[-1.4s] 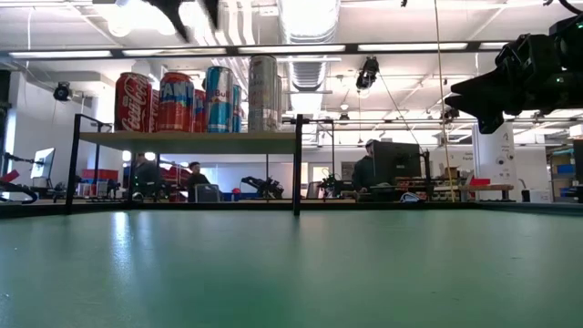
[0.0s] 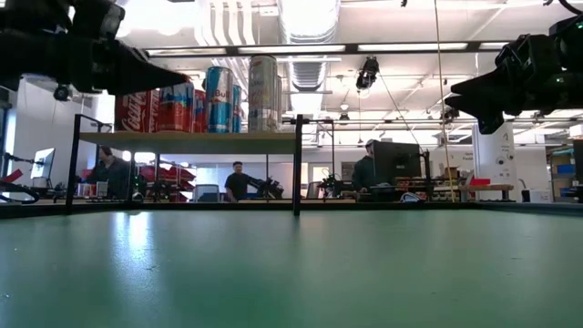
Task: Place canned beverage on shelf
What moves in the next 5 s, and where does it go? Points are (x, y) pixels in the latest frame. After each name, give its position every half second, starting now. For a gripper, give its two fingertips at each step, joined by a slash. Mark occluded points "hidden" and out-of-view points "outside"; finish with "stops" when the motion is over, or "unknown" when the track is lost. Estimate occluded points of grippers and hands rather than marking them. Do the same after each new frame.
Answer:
robot's left gripper: (186, 78)/(186, 78) (179, 91)/(179, 91) (156, 106)/(156, 106) (152, 74)/(152, 74) (153, 79)/(153, 79) (155, 85)/(155, 85) (156, 89)/(156, 89) (157, 93)/(157, 93) (158, 97)/(158, 97) stops

